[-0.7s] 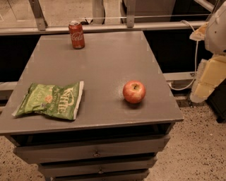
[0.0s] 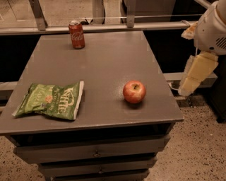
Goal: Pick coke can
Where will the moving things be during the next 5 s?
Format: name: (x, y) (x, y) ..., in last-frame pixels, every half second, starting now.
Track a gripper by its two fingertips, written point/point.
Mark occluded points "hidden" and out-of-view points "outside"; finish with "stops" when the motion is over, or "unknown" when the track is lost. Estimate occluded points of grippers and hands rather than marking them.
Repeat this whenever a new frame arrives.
robot gripper: (184, 92)/(183, 35) (151, 80)/(158, 34) (118, 68)/(133, 33) (113, 65)/(130, 32) (110, 63)/(127, 32) (92, 55)/(110, 28) (82, 50)/(98, 26) (75, 47)/(90, 26) (69, 44)/(81, 25) (66, 43)/(77, 26) (68, 39)/(75, 28)

